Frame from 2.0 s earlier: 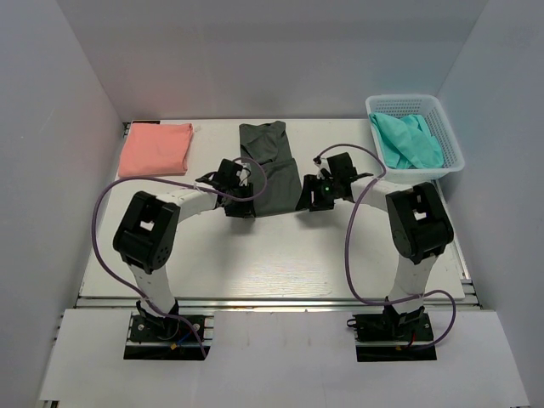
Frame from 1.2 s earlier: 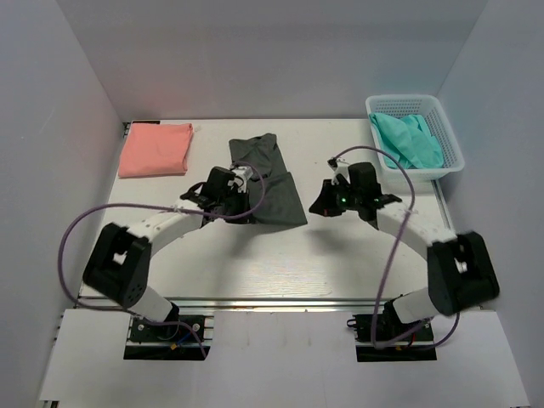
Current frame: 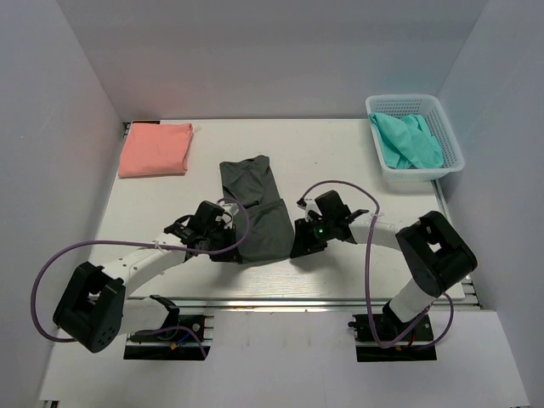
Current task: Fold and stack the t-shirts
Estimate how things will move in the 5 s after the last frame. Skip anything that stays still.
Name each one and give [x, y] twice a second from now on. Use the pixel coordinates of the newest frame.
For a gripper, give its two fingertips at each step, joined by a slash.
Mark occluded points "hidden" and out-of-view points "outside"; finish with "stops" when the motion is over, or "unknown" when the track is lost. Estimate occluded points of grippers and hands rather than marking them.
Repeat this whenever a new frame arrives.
dark grey t-shirt: [256, 213] [256, 213] [255, 211] [254, 200] [252, 187] [248, 184] [245, 178] [247, 177] [246, 175] stops
robot's left gripper: [242, 261]/[242, 261] [240, 262]/[240, 262] [240, 261]/[240, 261] [238, 227]/[238, 227] [222, 185]/[222, 185] [215, 177]/[215, 177] [209, 161]/[226, 155] [217, 152]/[237, 147] [227, 159]/[246, 154] [222, 161]/[240, 154] [218, 161]/[238, 155]
robot's right gripper: [291, 255]/[297, 254] [296, 250]/[301, 250] [294, 256]/[294, 256] [284, 215]/[284, 215] [281, 167]/[281, 167] [275, 159]/[275, 159] [269, 149]/[271, 149] [266, 148]/[283, 147] [247, 160]/[259, 158] [250, 159]/[261, 161] [264, 151]/[280, 145]

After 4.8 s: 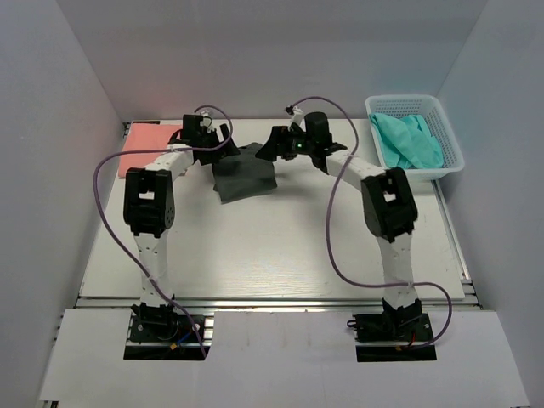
dark grey t-shirt: [244, 173] [245, 173] [244, 172] [229, 164] [192, 146] [162, 142] [155, 149] stops
robot's left gripper: [220, 159]/[239, 152] [214, 183]/[233, 177] [224, 176]/[229, 174] [218, 151]/[218, 151] [181, 123]/[181, 123] [147, 121]/[147, 121] [124, 139]/[149, 140] [128, 125]/[151, 122] [161, 150]/[181, 146] [159, 128]/[181, 125] [159, 139]/[185, 137]
robot's right gripper: [256, 154]/[270, 152] [279, 180]/[296, 174] [286, 186]/[303, 179] [299, 189]/[320, 182] [304, 187]/[327, 182] [304, 191]/[327, 186] [302, 186]/[324, 181] [301, 187]/[324, 182] [301, 188]/[323, 183] [300, 185]/[322, 180] [313, 195]/[336, 190]

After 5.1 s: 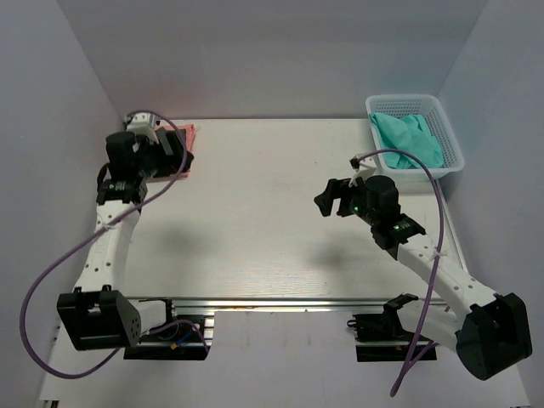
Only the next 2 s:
robot's left gripper: [166, 158]/[191, 154] [162, 171]/[189, 165] [145, 135]/[168, 129] [129, 147]/[149, 139] [122, 135]/[142, 125]
robot's right gripper: [315, 198]/[339, 193] [317, 205]/[340, 202] [314, 194]/[338, 191] [307, 185]/[331, 182] [303, 185]/[326, 181]

